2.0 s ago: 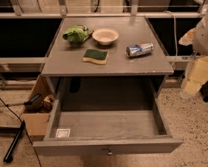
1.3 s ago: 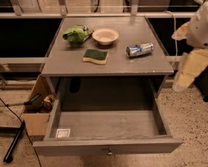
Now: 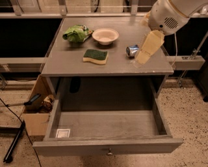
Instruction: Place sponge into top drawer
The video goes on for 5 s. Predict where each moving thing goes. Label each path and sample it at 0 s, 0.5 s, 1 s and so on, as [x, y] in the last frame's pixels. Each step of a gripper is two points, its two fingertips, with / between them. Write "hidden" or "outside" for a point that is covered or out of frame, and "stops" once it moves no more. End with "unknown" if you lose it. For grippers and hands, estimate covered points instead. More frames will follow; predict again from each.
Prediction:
robot gripper: [136, 66]/[140, 23] [134, 65]/[139, 24] [122, 62]/[131, 27] [112, 60]/[123, 30] [106, 60]/[116, 34] [101, 60]/[112, 36] [96, 61]/[106, 39] [95, 63]/[104, 44] [96, 63]/[103, 47] [97, 63]/[103, 50] [97, 63]/[102, 52]

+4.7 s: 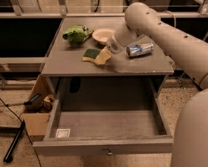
green and yellow sponge: [95, 56] [95, 56] [95, 56] [95, 55] [96, 50] [108, 57] [119, 63] [125, 68] [118, 69] [119, 84] [119, 99]
robot gripper: [97, 63]/[102, 52] [97, 62]/[102, 52] [98, 62]/[102, 53] [97, 61]/[101, 52] [99, 56]/[103, 47] [111, 64]/[115, 52] [122, 72]/[127, 57] [127, 78]/[133, 61] [121, 78]/[126, 63] [122, 94]/[128, 79] [124, 109]/[129, 95]

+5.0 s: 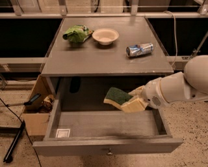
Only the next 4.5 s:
green and yellow sponge: [119, 99] [115, 102] [110, 105] [108, 106] [106, 105] [107, 108] [108, 109] [108, 110] [108, 110] [108, 111]
robot gripper: [124, 109]/[129, 95] [119, 112]/[124, 98] [114, 114]/[119, 100] [112, 114]/[117, 102] [109, 113]/[114, 101] [109, 114]/[114, 103] [110, 115]/[115, 105] [110, 116]/[115, 105] [109, 118]/[115, 104] [108, 122]/[116, 101]

